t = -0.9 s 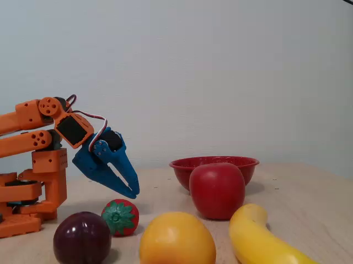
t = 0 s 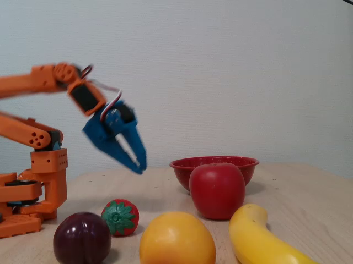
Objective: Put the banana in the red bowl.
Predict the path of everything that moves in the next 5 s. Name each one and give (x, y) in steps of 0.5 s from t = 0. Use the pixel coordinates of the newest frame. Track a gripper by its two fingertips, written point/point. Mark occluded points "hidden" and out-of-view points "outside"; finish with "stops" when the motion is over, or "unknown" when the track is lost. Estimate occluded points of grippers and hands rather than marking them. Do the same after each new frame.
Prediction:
yellow banana: (261, 244) (261, 244) (261, 244) (261, 244) (261, 244) (255, 243) (252, 241) (263, 94) (230, 81) (220, 114) (219, 148)
blue gripper: (141, 174)/(145, 168) (167, 175)/(186, 167) (194, 176)/(228, 167) (196, 196)/(268, 175) (205, 223)/(276, 214) (216, 246)/(268, 235) (222, 247)/(266, 235) (243, 126)/(266, 90) (208, 102)/(228, 75) (195, 126)/(217, 107) (192, 153)/(215, 140)

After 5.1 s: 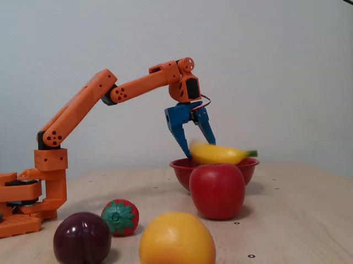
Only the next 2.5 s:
yellow banana: (219, 155) (214, 156) (209, 158) (205, 159) stops
blue gripper: (191, 159)/(215, 146) (180, 131)/(197, 121) (170, 104)/(179, 95) (156, 92)/(159, 85) (131, 142)/(134, 136) (134, 191)/(137, 185)

